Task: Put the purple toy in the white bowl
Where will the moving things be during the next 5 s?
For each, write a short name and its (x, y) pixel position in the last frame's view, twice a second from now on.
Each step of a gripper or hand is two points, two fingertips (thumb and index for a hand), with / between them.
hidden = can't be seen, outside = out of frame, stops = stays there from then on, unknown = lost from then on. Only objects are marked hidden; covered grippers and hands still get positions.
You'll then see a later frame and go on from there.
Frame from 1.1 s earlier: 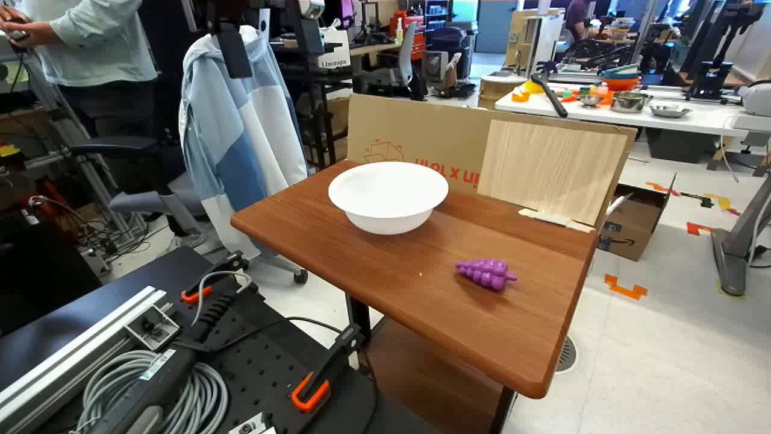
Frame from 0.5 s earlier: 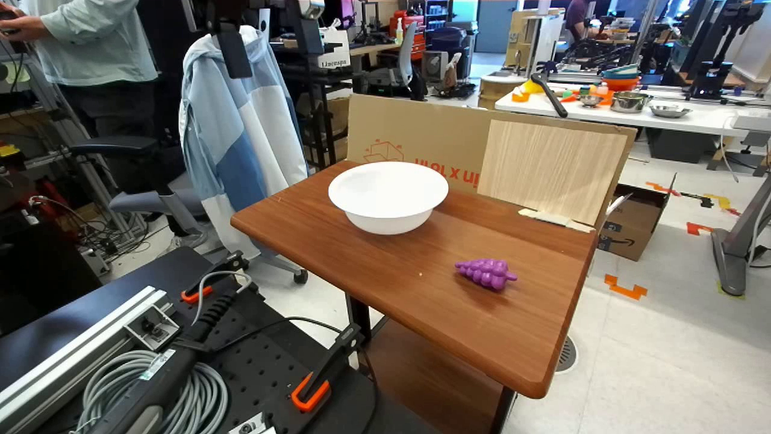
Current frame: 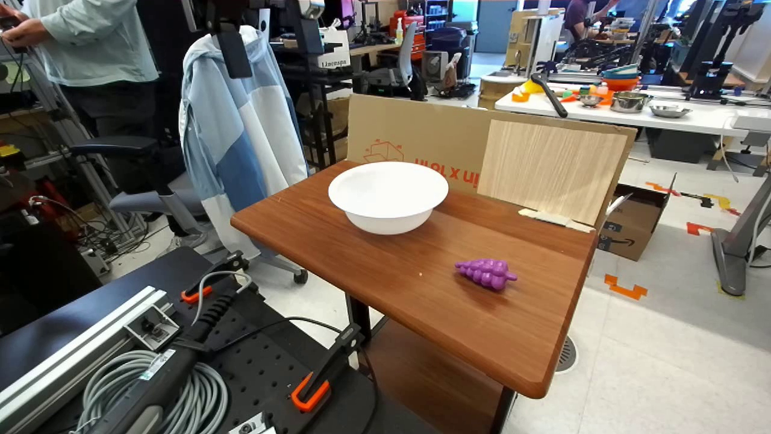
gripper: (312, 54)/(246, 76) (398, 47)/(332, 56) (552, 212)/(481, 169) (550, 227)/(490, 180) (431, 209)/(426, 164) (433, 225)/(451, 183) (480, 254)/(516, 214) (484, 313)/(531, 283) (469, 298)/(517, 281) (479, 284)/(523, 267) (483, 278)/(504, 250)

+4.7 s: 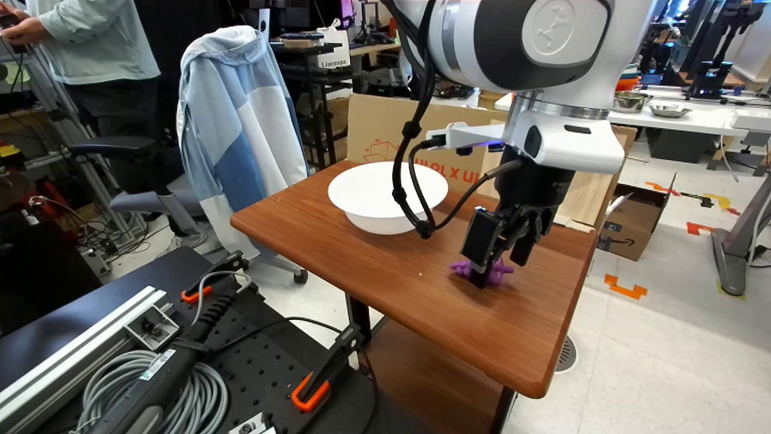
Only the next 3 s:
purple toy grapes: (482, 271) (483, 271) (479, 253) (468, 208) (406, 118) (368, 114) (390, 157)
human hand on the left: (16, 11)/(28, 18) (12, 8)/(22, 15) (20, 7)/(26, 16) (45, 10)/(45, 22) (75, 9)/(73, 21) (69, 14)/(68, 25) outside
human hand on the right: (4, 31)/(10, 42) (1, 28)/(7, 40) (13, 28)/(19, 40) (45, 31)/(51, 43) (73, 29)/(79, 38) (70, 36)/(75, 47) (71, 39)/(72, 51)
gripper: (478, 285)/(516, 265) (484, 281)/(499, 252) (487, 290)/(495, 273) (484, 238)/(491, 218) (417, 133)/(423, 112) (372, 131)/(380, 111) (392, 178)/(403, 161)

